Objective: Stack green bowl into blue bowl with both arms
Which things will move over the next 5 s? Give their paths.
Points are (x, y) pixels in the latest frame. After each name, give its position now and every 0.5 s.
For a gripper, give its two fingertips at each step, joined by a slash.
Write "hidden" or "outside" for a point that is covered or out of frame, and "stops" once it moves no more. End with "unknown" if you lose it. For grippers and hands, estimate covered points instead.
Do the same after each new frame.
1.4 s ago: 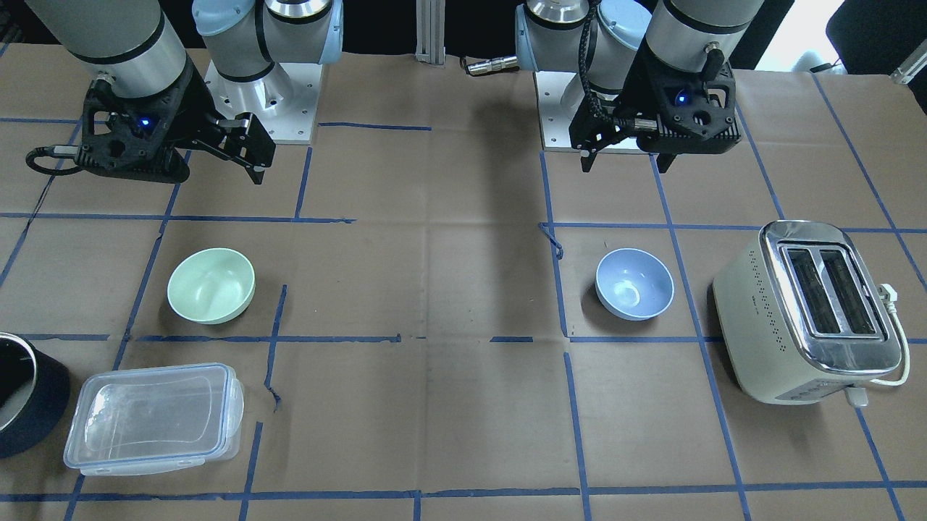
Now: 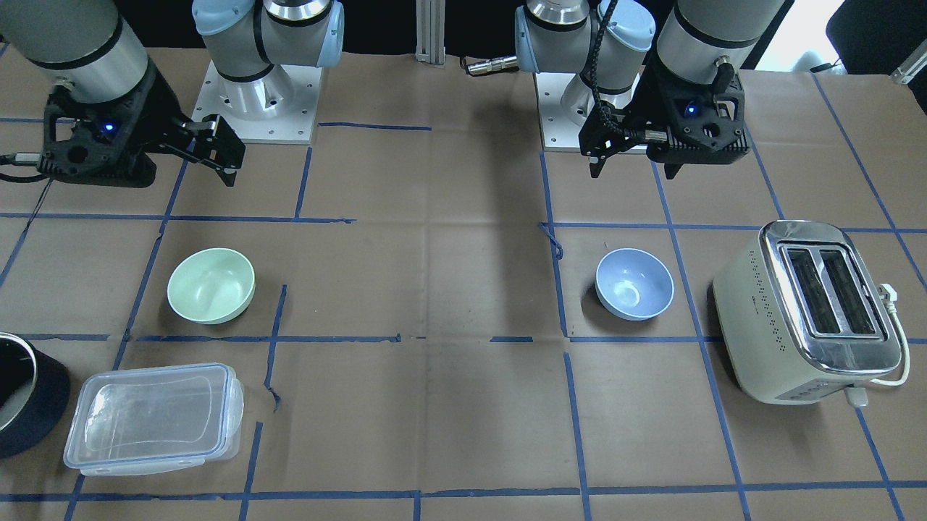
green bowl: (211, 285) (211, 285) (211, 285) (211, 285) (211, 285) (204, 283) (196, 280) (177, 268) (165, 249) (220, 258) (276, 268)
blue bowl: (634, 284) (634, 284) (634, 284) (633, 287) (632, 291) (569, 302) (489, 313) (431, 322) (420, 323) stops
robot's left gripper: (665, 177)/(598, 176) (657, 219)/(599, 220) (624, 279)/(574, 278) (608, 294)/(574, 294) (595, 293)/(592, 293) (545, 309)/(542, 309) (435, 322)/(432, 322) (393, 313)/(389, 313) (417, 313)/(387, 309) (531, 253)/(465, 245) (623, 193)/(554, 186)
robot's right gripper: (228, 181)/(155, 177) (132, 190)/(61, 187) (132, 229)/(68, 228) (171, 258)/(114, 258) (196, 270)/(145, 271) (188, 275)/(161, 275) (172, 279)/(170, 279) (135, 276)/(132, 276) (97, 241)/(93, 242) (107, 237)/(104, 238) (207, 260)/(203, 260)

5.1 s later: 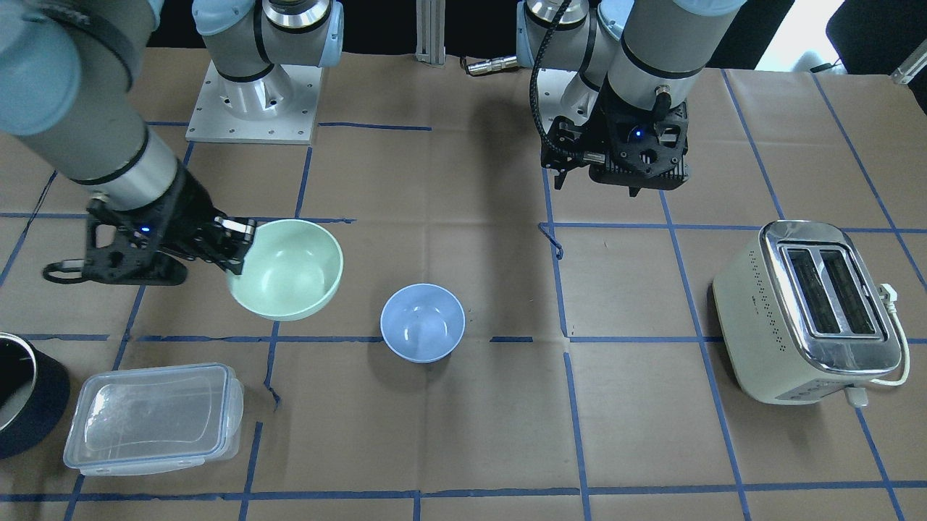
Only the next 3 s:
green bowl: (285, 269) (335, 288) (384, 306) (424, 321) stops
robot's right gripper: (234, 266)/(231, 266) (361, 297)/(358, 296) (387, 316)/(384, 316) (384, 317)/(382, 316) (389, 315)/(376, 314) (393, 312)/(344, 307) (327, 256)/(257, 251)

